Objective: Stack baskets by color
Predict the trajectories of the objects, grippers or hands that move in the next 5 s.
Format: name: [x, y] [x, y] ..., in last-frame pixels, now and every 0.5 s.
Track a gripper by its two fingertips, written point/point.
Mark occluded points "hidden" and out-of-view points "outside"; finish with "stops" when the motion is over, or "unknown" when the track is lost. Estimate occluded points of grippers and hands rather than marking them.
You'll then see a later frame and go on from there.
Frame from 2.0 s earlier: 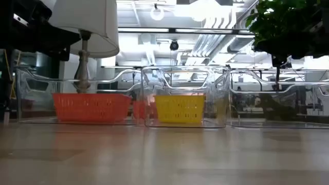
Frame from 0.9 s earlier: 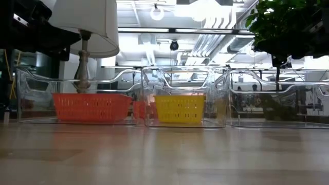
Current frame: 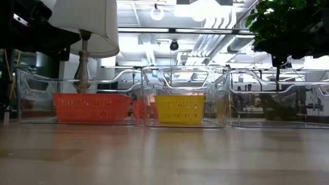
robot's right gripper: [257, 46]/[257, 46] [257, 46]/[257, 46] [257, 46]/[257, 46] [257, 18]/[257, 18] [221, 0]/[219, 7] [189, 35]/[188, 43] [182, 76]/[182, 82] [184, 85]/[183, 88] [186, 94]/[185, 95] [191, 97]/[191, 98] [196, 99]/[195, 99]

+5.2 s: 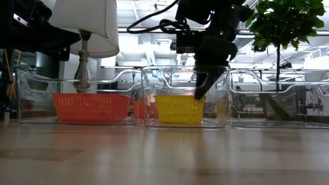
yellow plastic basket: [179, 109] [173, 92] [167, 75] [194, 34] [260, 10] [321, 41] [327, 74] [324, 77] [324, 79] [324, 85] [325, 94]
robot's right gripper: [197, 99]/[196, 100] [192, 90]/[192, 90] [185, 46]/[185, 46] outside outside outside outside outside outside outside outside

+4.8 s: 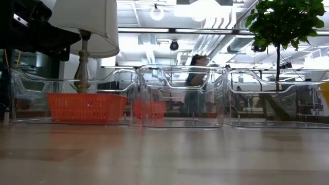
robot's left gripper: [80, 37]/[80, 37] [80, 37]/[80, 37] [80, 37]/[80, 37] [80, 33]/[80, 33] outside outside outside outside outside outside outside
robot's right gripper: outside outside [300, 19]/[293, 25] outside/[225, 4] [198, 10]/[197, 14] [201, 5]/[198, 10] outside/[202, 4] outside/[206, 2] outside/[206, 5] outside/[206, 5] outside

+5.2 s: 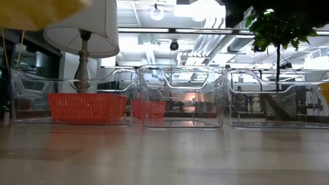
yellow plastic basket: [33, 8] [135, 13] [163, 17] [171, 19] [180, 22] [181, 20] [190, 27] [215, 17] [270, 4] [308, 6] [324, 11]
robot's left gripper: [55, 10]/[55, 10] [132, 18]/[132, 18] [147, 25]/[147, 25] [156, 28]/[156, 28] [158, 25]/[158, 25] [166, 8]/[170, 7] outside outside outside stops
robot's right gripper: outside outside outside [181, 10]/[191, 6] [184, 9]/[185, 8] [188, 10]/[188, 10] [193, 28]/[193, 28] [210, 10]/[210, 10] [267, 8]/[267, 8] outside outside

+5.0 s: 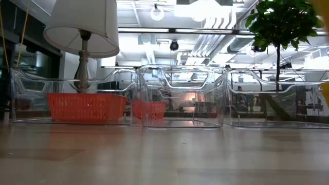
yellow plastic basket: [325, 94] [325, 94] [325, 95] [322, 100] [315, 109] [315, 109] [315, 109] [313, 109] [311, 109] [307, 109] [307, 109]
yellow plastic basket: [324, 11] [323, 34] [324, 43] [319, 63] [311, 78] [313, 97] [314, 102] [312, 102] [310, 101] [306, 101] [306, 101]
robot's right gripper: outside outside outside outside outside outside outside outside outside outside [295, 30]/[295, 30]

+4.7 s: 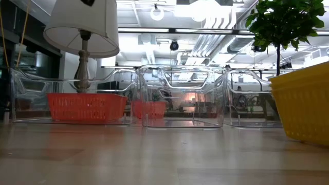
red plastic basket: [87, 108] [87, 108] [87, 108] [87, 108] [87, 108] [85, 108] [84, 108] [84, 108] [85, 108] [85, 105] [86, 90]
robot's left gripper: outside outside [115, 1]/outside [99, 60]/[96, 60] [95, 89]/[89, 90] [92, 97]/[84, 98] [97, 85]/[89, 81] [100, 87]/[92, 86] [96, 96]/[87, 95] [97, 98]/[89, 98] [92, 110]/[84, 112]
robot's right gripper: outside [237, 36]/[237, 36] [202, 31]/[202, 31] outside outside outside outside stops

